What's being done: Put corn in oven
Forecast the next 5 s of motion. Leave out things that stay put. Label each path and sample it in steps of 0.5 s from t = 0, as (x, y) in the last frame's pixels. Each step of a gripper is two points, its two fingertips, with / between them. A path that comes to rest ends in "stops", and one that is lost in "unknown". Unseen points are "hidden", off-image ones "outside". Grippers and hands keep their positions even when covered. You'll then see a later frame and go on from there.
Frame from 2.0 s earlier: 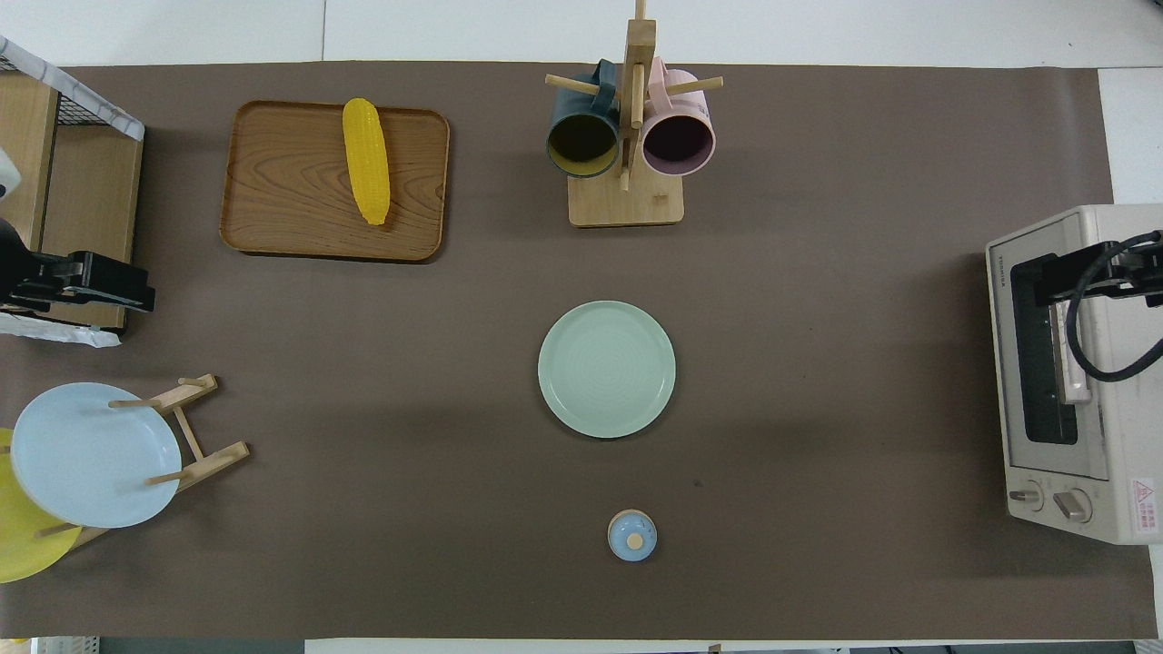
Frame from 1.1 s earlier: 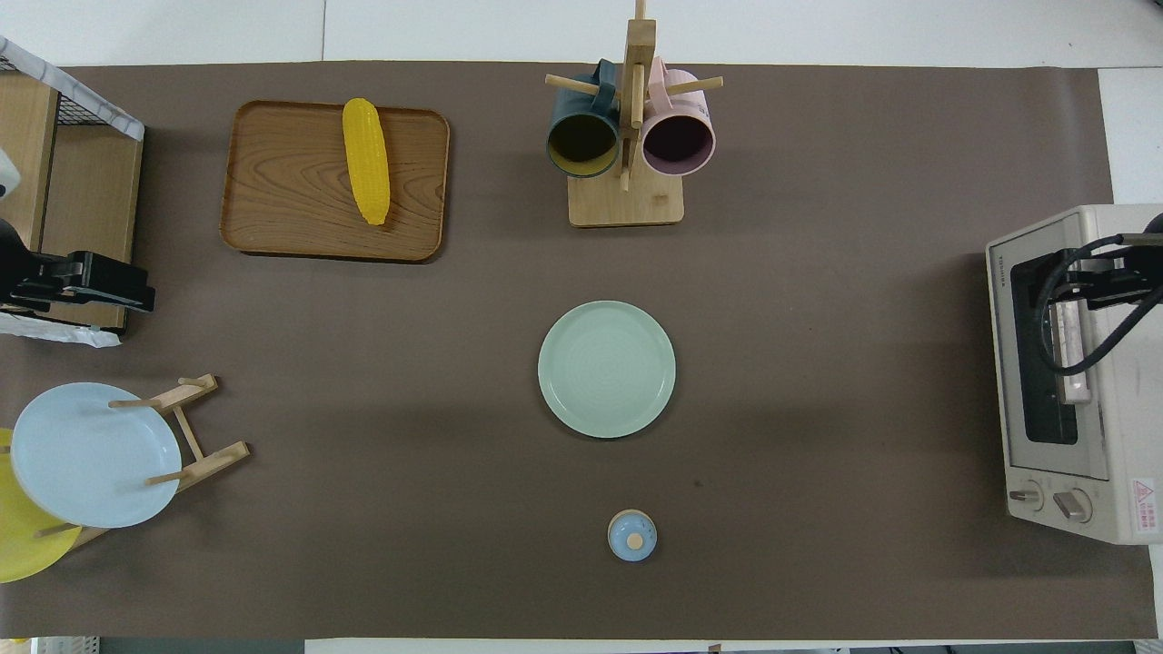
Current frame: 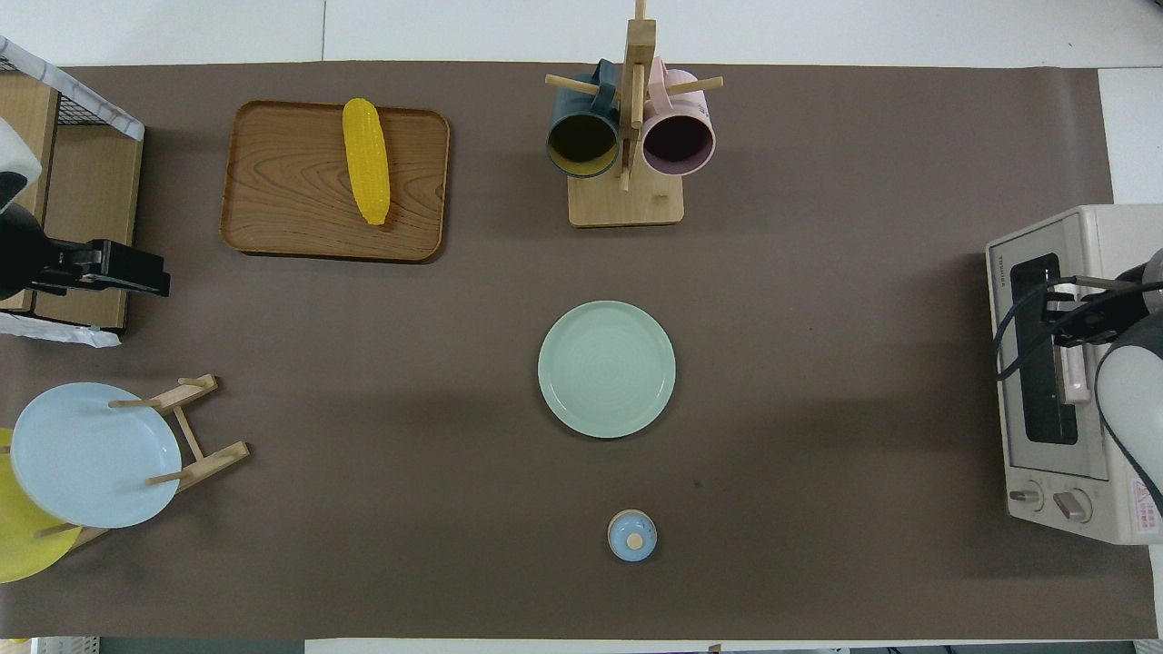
toaster oven door: (1047, 345) (1047, 345) (1047, 345) (1047, 345) (1047, 345) (1043, 345) (1037, 347) (1025, 347) (1017, 348) (1001, 349) (988, 350)
robot's left gripper: (167, 284)/(72, 284) (249, 257)/(164, 257) (329, 220)/(255, 223) (379, 185)/(312, 190) (384, 167)/(320, 172) (393, 176)/(332, 181) (395, 164)/(335, 168) (396, 154)/(336, 158) (389, 150)/(334, 153) (384, 152)/(347, 154) (378, 147)/(338, 153)
robot's right gripper: (1068, 337)/(1067, 337) (1079, 341)/(1079, 341) (1081, 344)/(1080, 344) (1077, 343)/(1076, 343) (1074, 343)/(1073, 343) (1064, 343)/(1063, 343) (1052, 344)/(1051, 344) (1027, 344)/(1026, 344) (997, 338)/(996, 338) (970, 334)/(969, 334) (941, 328)/(940, 328)

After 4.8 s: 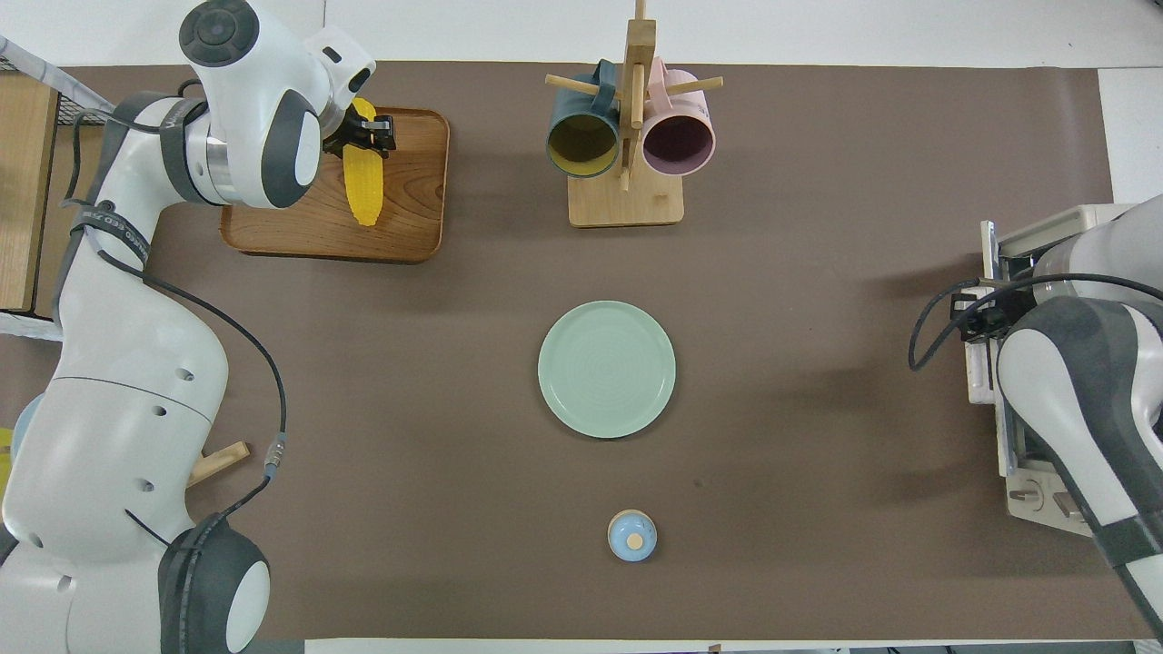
yellow corn cob: (363, 162) (362, 166) (463, 270) (552, 357) (582, 364) (605, 370) stops
toaster oven door: (998, 349) (977, 351) (960, 354) (946, 356) stops
robot's left gripper: (383, 144)/(346, 147) (386, 188)/(344, 197) (508, 293)/(465, 300) (574, 336)/(533, 339) (610, 348)/(571, 348) (623, 356)/(585, 355) (631, 357)/(575, 355) (625, 350)/(559, 349) (572, 340)/(500, 340) (468, 318)/(392, 318) (322, 317)/(238, 317)
robot's right gripper: (958, 331)/(958, 331) (923, 327)/(922, 327) (893, 329)/(892, 329) (873, 333)/(872, 333) (868, 327)/(868, 327) (807, 329)/(806, 328) (830, 332)/(818, 330) (862, 336)/(809, 328) (878, 326)/(804, 319) (843, 329)/(773, 321) (807, 333)/(743, 326)

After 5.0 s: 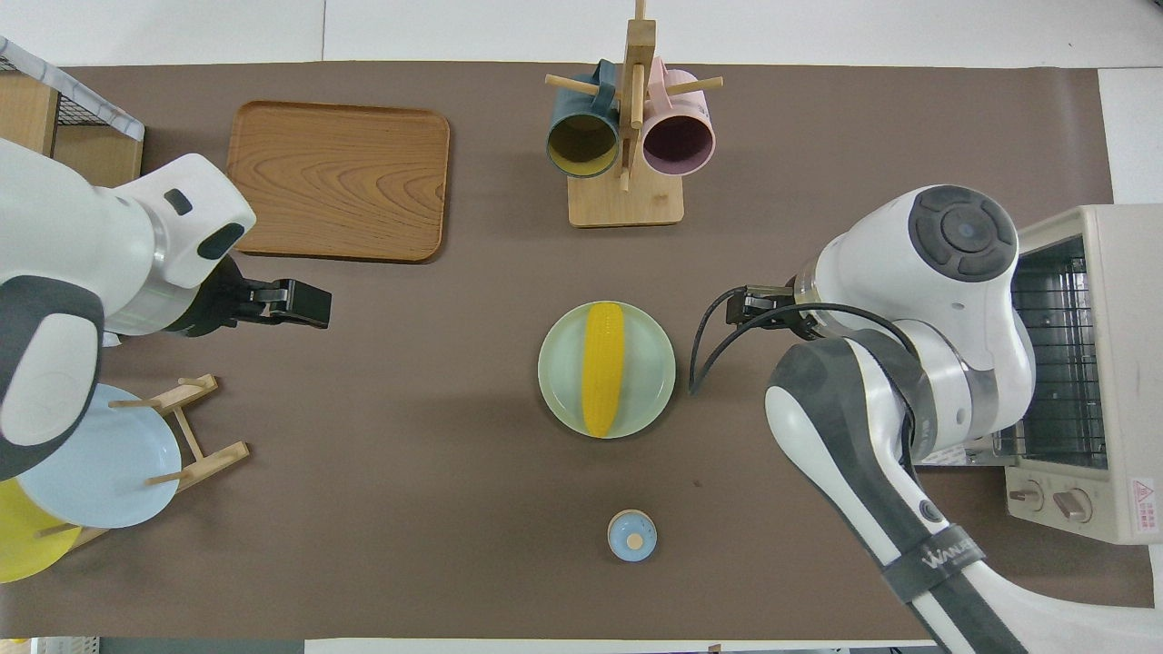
yellow corn cob: (603, 369) (603, 369) (603, 369) (603, 369) (603, 369) (610, 382) (635, 414) (653, 405) (703, 382) (775, 373) (853, 340)
pale green plate: (607, 369) (607, 369) (607, 369) (607, 369) (607, 369) (609, 378) (620, 402) (637, 396) (686, 374) (760, 371) (848, 348)
robot's left gripper: (325, 317)/(242, 316) (219, 304)/(130, 308) (179, 298)/(84, 302) (151, 296)/(48, 301) (178, 300)/(80, 303) (168, 298)/(70, 300) stops
robot's right gripper: (809, 332)/(745, 325) (697, 381)/(637, 371) (575, 387)/(521, 374) (559, 378)/(524, 370) (562, 389)/(531, 383) (565, 396)/(549, 394) (562, 396)/(560, 396) (580, 395)/(578, 395) (617, 379)/(615, 379) (692, 364)/(690, 364) (777, 352)/(775, 353)

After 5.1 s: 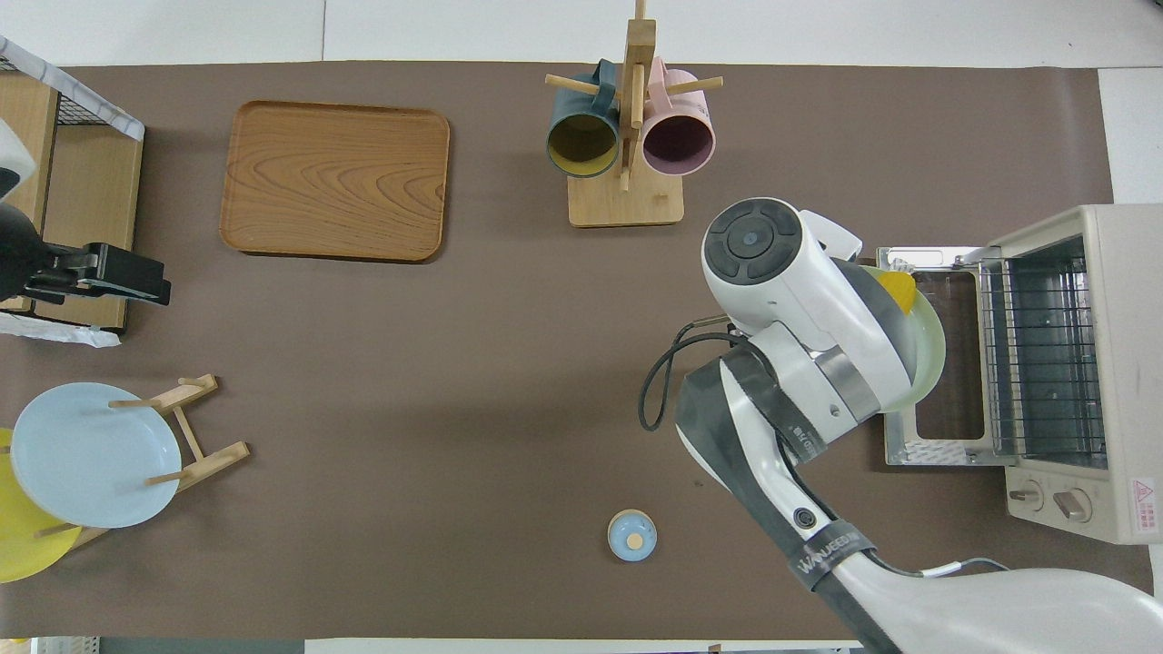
yellow corn cob: (872, 329) (907, 314) hidden hidden hidden hidden hidden hidden hidden (1036, 332) (1036, 332)
pale green plate: (870, 340) (905, 325) hidden hidden hidden hidden hidden hidden (1034, 336) stops
robot's right gripper: (796, 344)/(794, 345) (849, 323)/(847, 324) (894, 339)/(892, 339) (935, 345)/(933, 345) (955, 347)/(952, 348) (987, 348)/(985, 348) (1004, 348)/(967, 356) (987, 345)/(955, 352) (983, 325)/(951, 330) (1053, 295)/(974, 302) (1125, 294)/(1020, 300)

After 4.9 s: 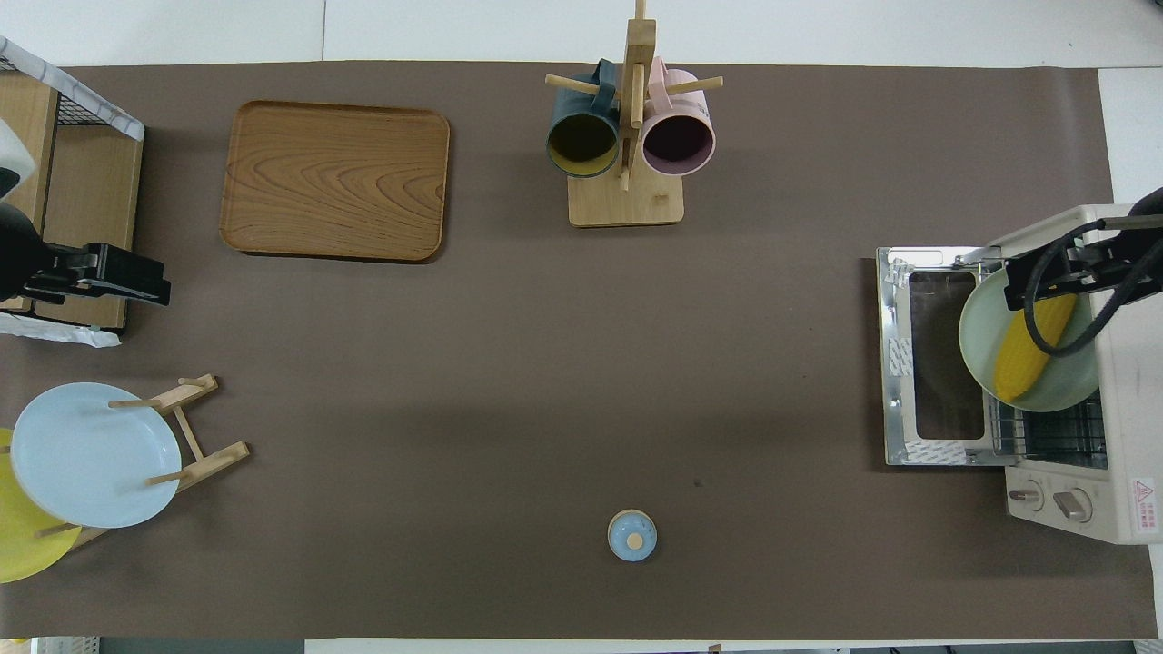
toaster oven door: (943, 356) (943, 356) (943, 356) (943, 356) (943, 356) (943, 356) (943, 356) (943, 356) (944, 355) (956, 353) (1000, 349)
robot's right gripper: (1123, 294)/(1018, 300) (1129, 301)/(1021, 308) (1144, 309)/(1032, 317) (1125, 293)/(1015, 300) (978, 312)/(894, 322) (844, 373)/(837, 374) (852, 399)/(851, 399) (866, 416)/(865, 416) (880, 415)/(880, 415) (906, 397)/(905, 397) (990, 367)/(989, 368)

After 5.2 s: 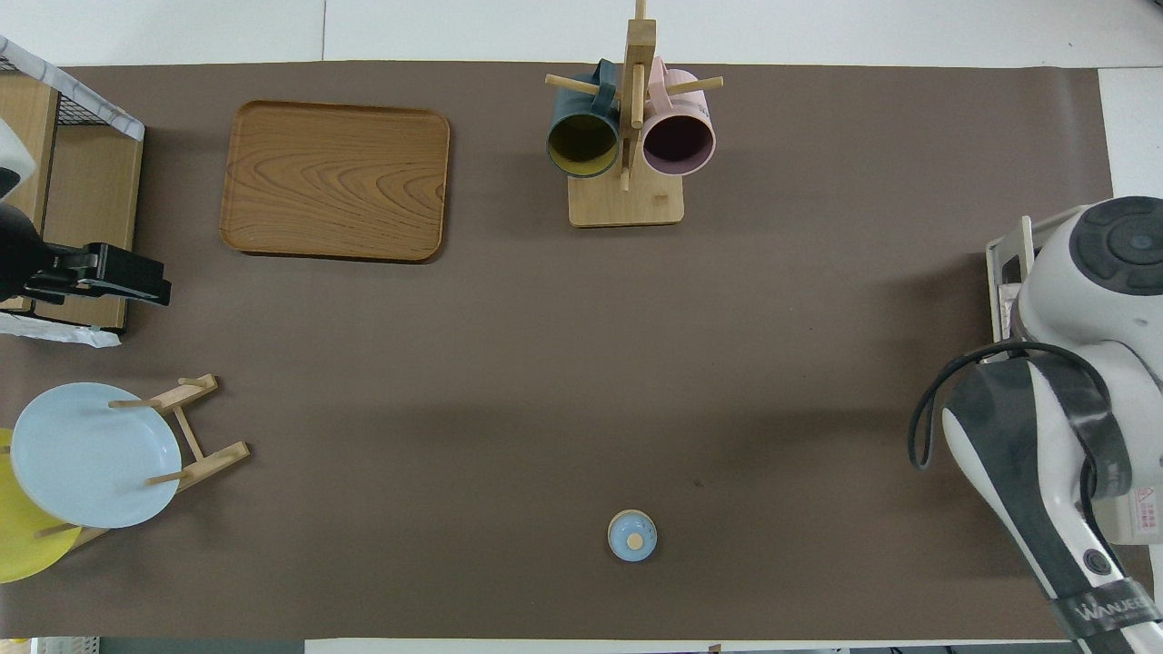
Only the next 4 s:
toaster oven door: (1018, 347) (1023, 347) (1025, 347) (1033, 347) (1046, 345) stops
robot's right gripper: (1034, 364)/(1034, 364) (1087, 373)/(1087, 373) (1012, 374)/(1011, 374) (1035, 384)/(1034, 384) (1061, 384)/(1060, 384) (1075, 370)/(1074, 371) (1136, 347)/(1075, 357) (1147, 339)/(1039, 354) (1139, 343)/(1031, 352)

